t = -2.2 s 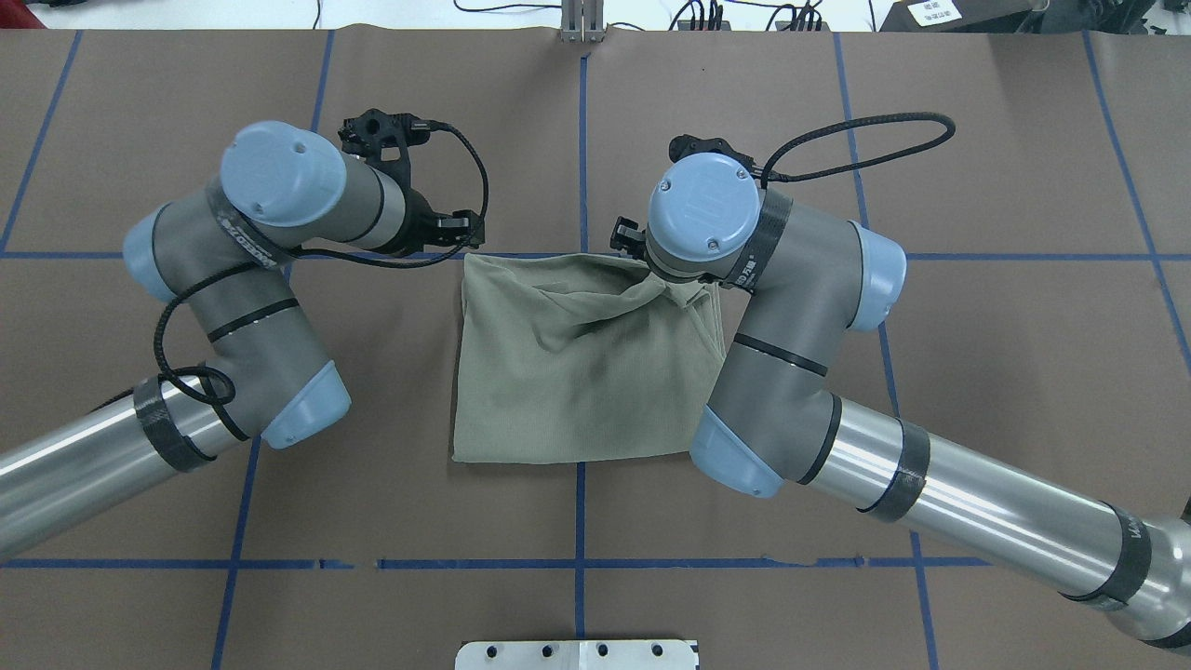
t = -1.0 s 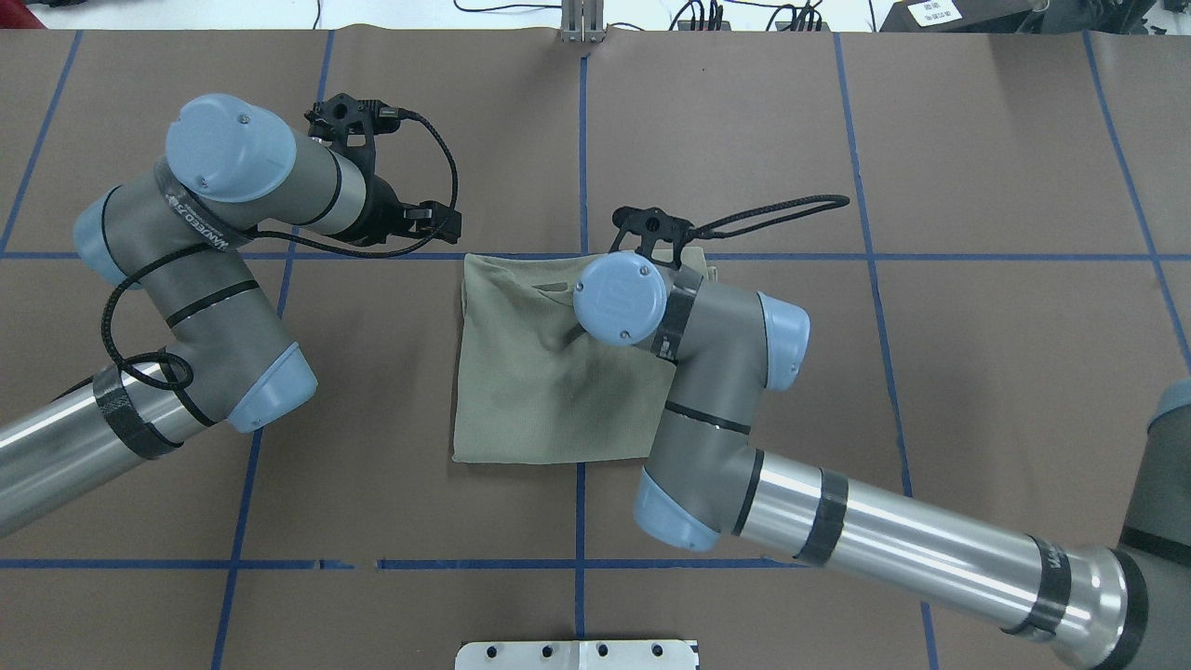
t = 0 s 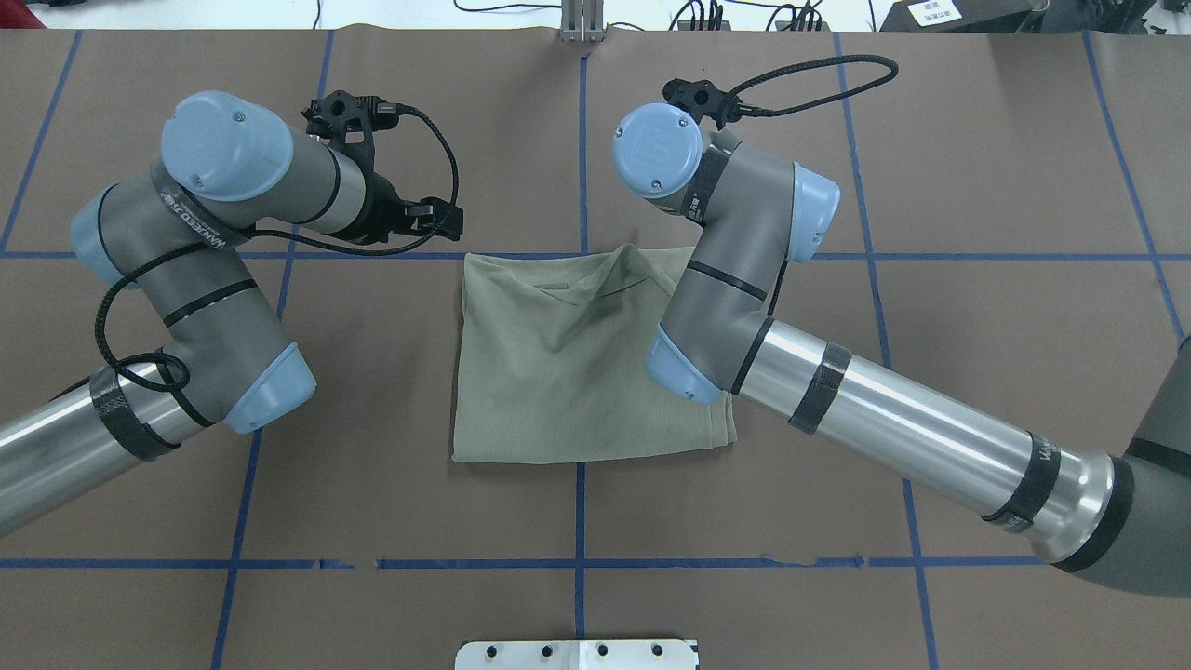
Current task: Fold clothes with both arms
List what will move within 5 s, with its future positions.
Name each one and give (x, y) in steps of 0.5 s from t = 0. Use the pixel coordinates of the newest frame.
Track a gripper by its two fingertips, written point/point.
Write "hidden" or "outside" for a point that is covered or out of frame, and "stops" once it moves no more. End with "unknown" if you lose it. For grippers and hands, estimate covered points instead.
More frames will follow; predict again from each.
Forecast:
robot's left gripper: (391, 234)/(456, 233) (390, 235)/(456, 234) (390, 236)/(455, 235) (387, 242)/(452, 240) (384, 244)/(448, 243) (385, 246)/(449, 245) (414, 273)/(478, 267) (451, 281)/(510, 275) (479, 283)/(518, 279) (490, 286)/(514, 284) (486, 286)/(490, 286)
robot's right gripper: (657, 189)/(718, 208) (607, 236)/(664, 255) (608, 257)/(646, 271) (634, 252)/(637, 253) (671, 231)/(672, 232) (665, 221)/(687, 227) (686, 191)/(755, 197) (721, 188)/(794, 190) stops

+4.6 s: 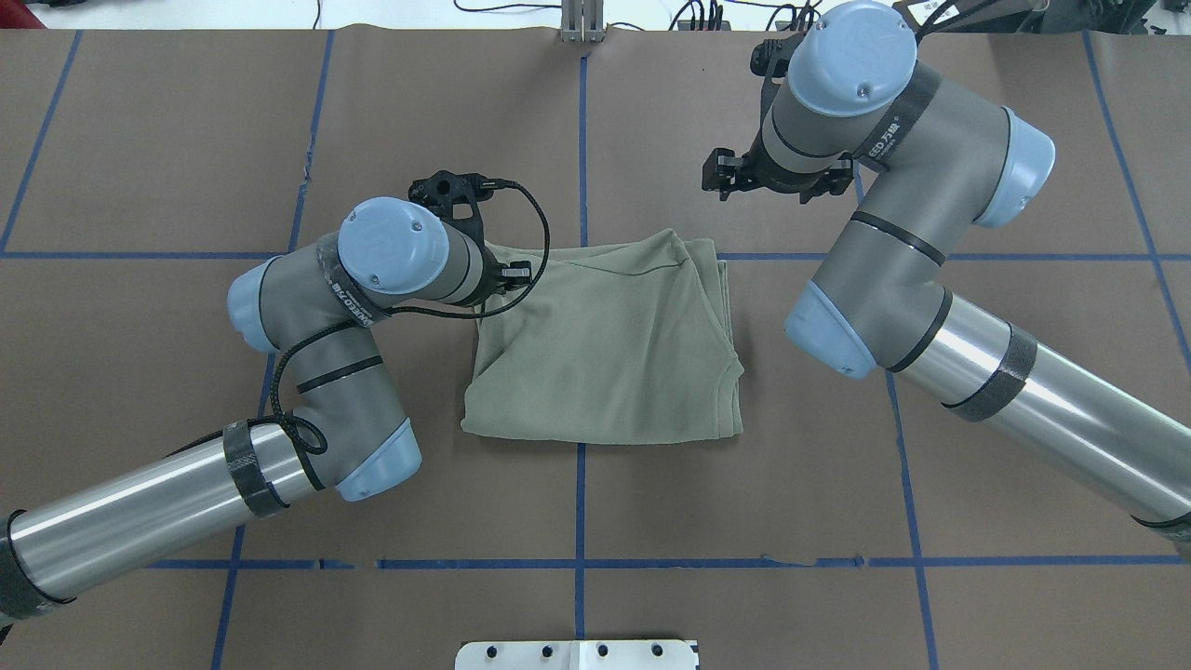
robot's left gripper: (495, 286)/(505, 285) (482, 285)/(485, 285) (467, 278)/(492, 276) (450, 269)/(516, 264) (473, 272)/(536, 265) (482, 287)/(543, 279) (481, 296)/(541, 288) (458, 277)/(520, 272) (314, 230)/(384, 243) (23, 176)/(99, 209) outside
robot's right gripper: (725, 194)/(798, 197) (725, 196)/(797, 199) (725, 200)/(798, 203) (725, 202)/(798, 204) (725, 203)/(797, 206) (725, 205)/(797, 207) (725, 206)/(797, 208) (738, 195)/(811, 195) (878, 149)/(950, 133) (1142, 138)/outside outside

